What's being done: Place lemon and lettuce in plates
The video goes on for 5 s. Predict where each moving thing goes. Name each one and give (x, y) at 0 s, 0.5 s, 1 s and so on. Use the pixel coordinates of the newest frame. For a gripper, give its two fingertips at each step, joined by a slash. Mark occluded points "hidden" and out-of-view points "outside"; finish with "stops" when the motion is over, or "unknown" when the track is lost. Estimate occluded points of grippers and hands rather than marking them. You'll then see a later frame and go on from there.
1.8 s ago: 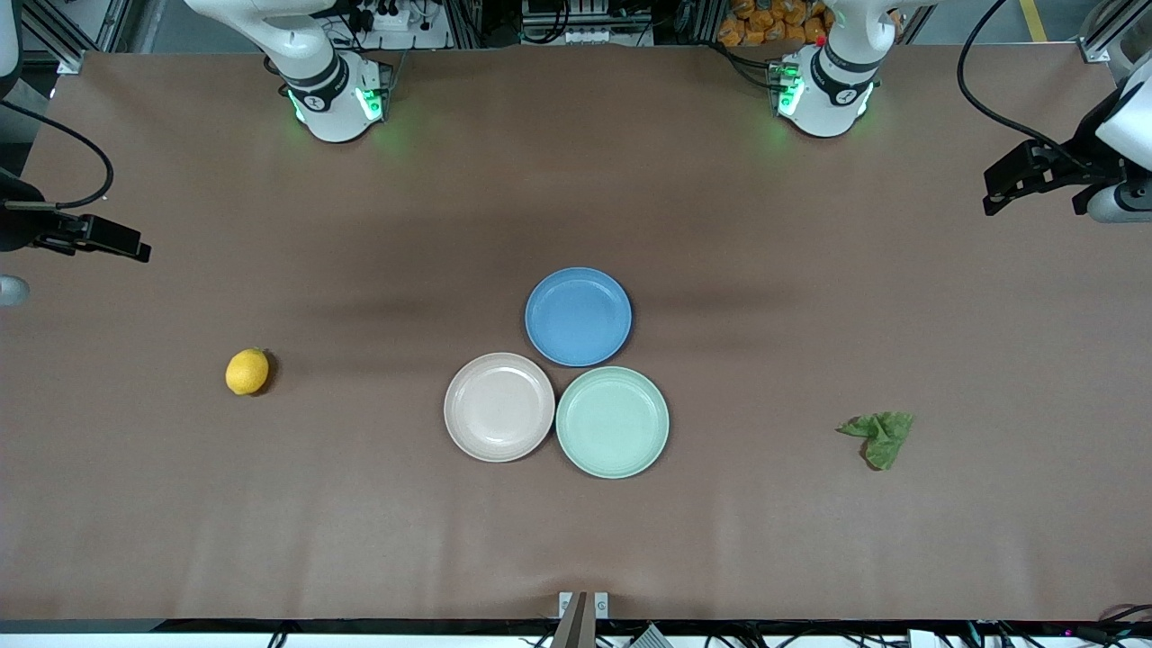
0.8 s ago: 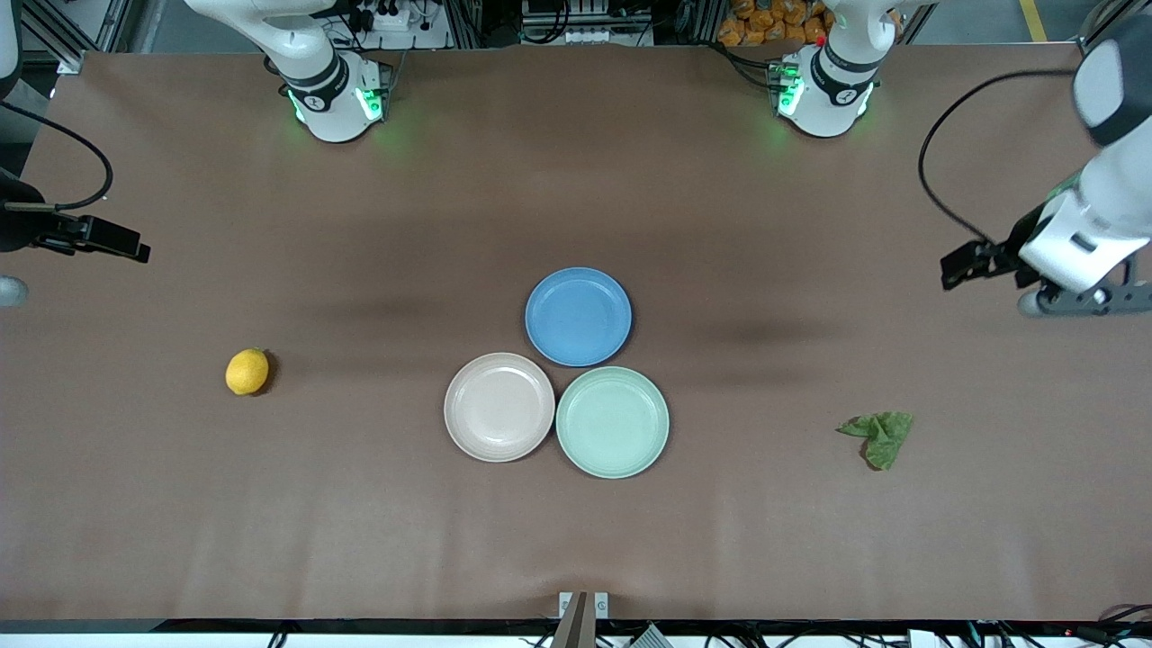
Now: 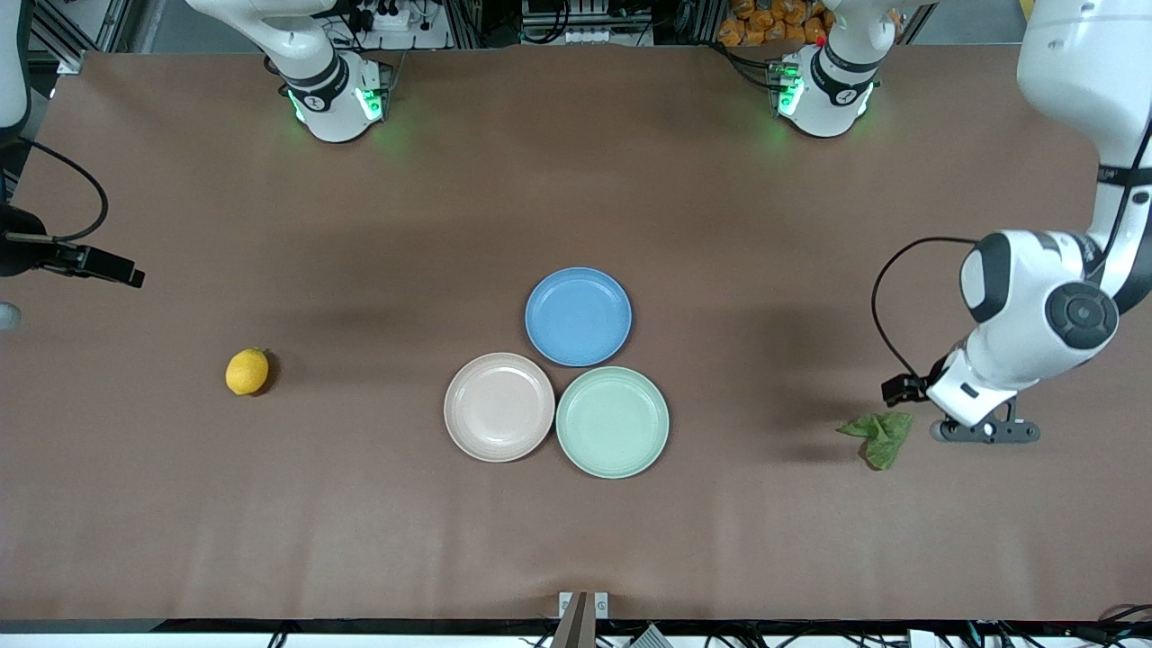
green lettuce leaf: (878, 437) (878, 437) (878, 437) (879, 440) (880, 442) (880, 444) (858, 445) (814, 436) (766, 427) (716, 415) (665, 396)
robot's left gripper: (891, 402)/(946, 402) (871, 428)/(923, 430) (865, 431)/(915, 435) (861, 436)/(897, 439) (876, 441)/(879, 442) (883, 451)/(886, 451) (865, 455)/(867, 455) (817, 445)/(820, 445) (776, 436)/(778, 437) (714, 419)/(716, 420) (671, 399)/(673, 399)
robot's right gripper: (78, 269)/(140, 279) (102, 293)/(159, 304) (139, 313)/(190, 327) (198, 339)/(244, 355) (214, 350)/(259, 364) (218, 358)/(262, 371) (225, 364)/(267, 377) (230, 366)/(272, 379) (233, 367)/(274, 380) (240, 372)/(270, 382) (241, 375)/(268, 384)

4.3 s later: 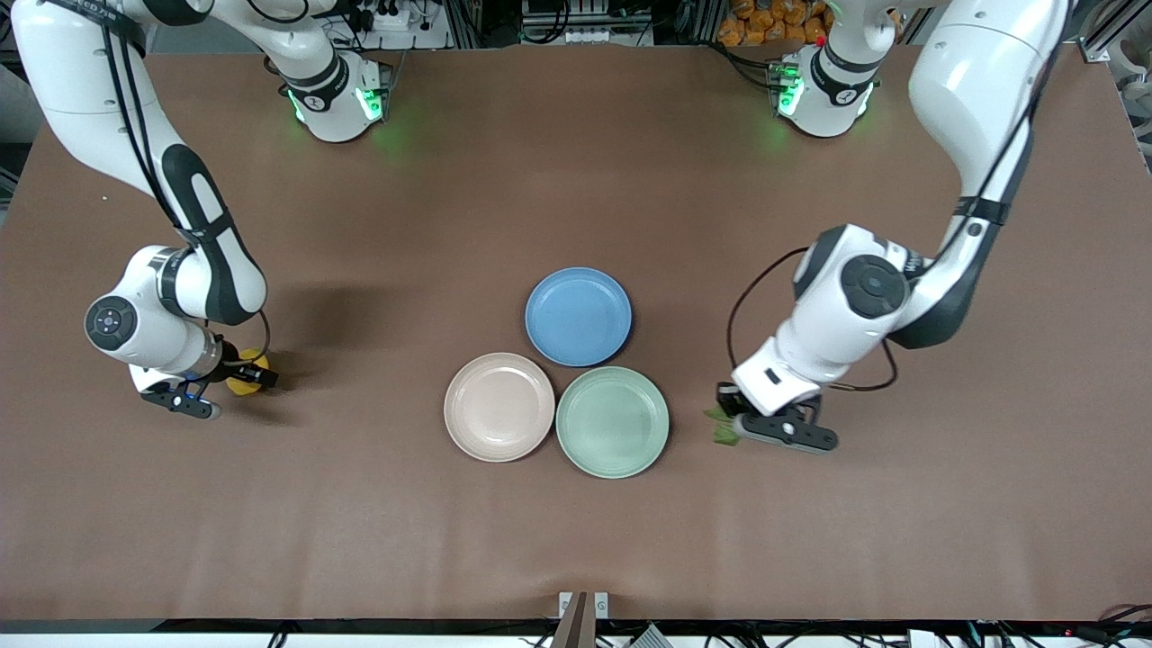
yellow lemon: (247, 373) (245, 374) (246, 376) (252, 379) (306, 385) (372, 387) (435, 395) (462, 403) (483, 412) (494, 415) (497, 413)
green lettuce leaf: (733, 421) (680, 401) (654, 394) (638, 391) (632, 394) (620, 408) stops
robot's left gripper: (736, 426)/(739, 427) (684, 405)/(686, 406) (659, 395)/(661, 395) (642, 391)/(644, 391) (634, 391)/(642, 391) (618, 397)/(661, 397) (673, 419)/(730, 415) (735, 407)/(797, 401) (791, 406)/(857, 397) (832, 379)/(902, 369) (867, 341)/(938, 332)
robot's right gripper: (237, 370)/(271, 381) (242, 374)/(269, 383) (237, 375)/(265, 384) (250, 380)/(280, 387) (303, 387)/(333, 390) (368, 388)/(401, 386) (429, 400)/(461, 395) (461, 408)/(492, 404) (483, 405)/(514, 402) (470, 412)/(515, 409) (457, 408)/(505, 406)

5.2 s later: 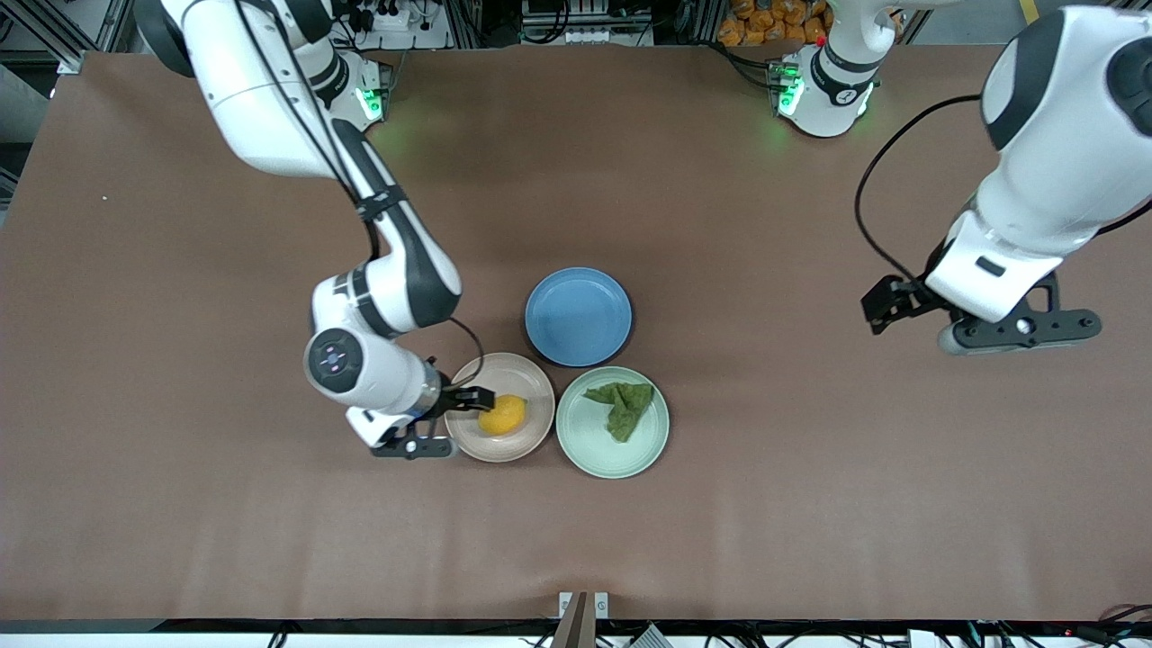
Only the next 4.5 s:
robot's left gripper: (876, 329)/(949, 322) (916, 296)/(995, 296) (921, 280)/(1001, 280) (955, 266)/(1031, 268) (954, 231)/(1032, 233) (957, 220)/(1035, 220) (959, 217)/(1037, 218) (959, 225)/(1038, 226) stops
robot's right gripper: (441, 407)/(490, 405) (382, 399)/(433, 392) (275, 376)/(332, 369) (167, 345)/(233, 343) (68, 288)/(141, 294) (50, 257)/(124, 261) (74, 240)/(147, 242) (72, 230)/(144, 234) (64, 234)/(135, 238) (66, 239)/(138, 242)

